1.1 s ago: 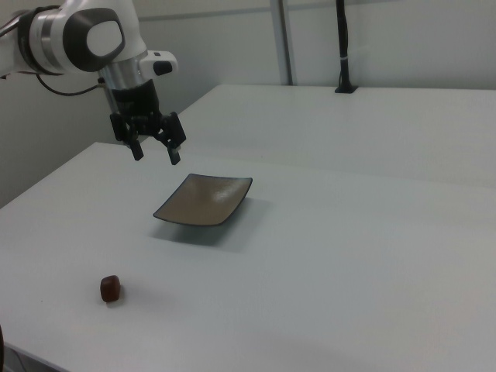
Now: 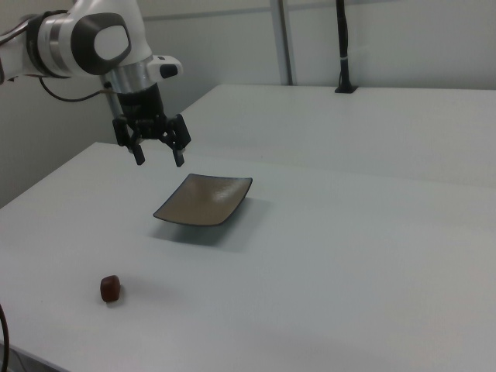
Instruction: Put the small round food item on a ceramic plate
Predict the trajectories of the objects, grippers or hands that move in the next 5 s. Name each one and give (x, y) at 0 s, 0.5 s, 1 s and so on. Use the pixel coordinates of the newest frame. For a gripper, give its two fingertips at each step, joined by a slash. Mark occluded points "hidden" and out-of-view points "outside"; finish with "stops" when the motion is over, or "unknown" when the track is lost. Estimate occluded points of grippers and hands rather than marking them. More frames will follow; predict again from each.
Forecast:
small round brown food item: (110, 288) (110, 288) (110, 288) (110, 288) (110, 288) (110, 288) (110, 288) (113, 280) (119, 265) (125, 250) (146, 202)
gripper: (180, 165)/(144, 163) (172, 181)/(129, 186) (150, 211)/(107, 215) (140, 236)/(101, 240) (129, 258)/(90, 264) (131, 277)/(93, 283) (130, 281)/(94, 288) (122, 289)/(104, 292) (122, 283)/(107, 286) (133, 254)/(118, 256) (154, 202)/(140, 202)

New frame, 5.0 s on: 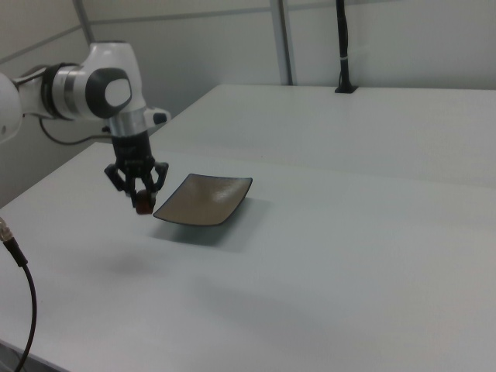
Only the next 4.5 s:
small round brown food item: (143, 202) (169, 197) (195, 192) (205, 197) (211, 206) stops
gripper: (153, 205)/(138, 206) (175, 185)/(162, 184) (206, 193)/(194, 191) (214, 206)/(203, 204) (220, 210)/(200, 206) (224, 202)/(195, 197) (221, 184)/(192, 179) (231, 155)/(199, 148) (213, 146)/(180, 136) (186, 135)/(151, 124)

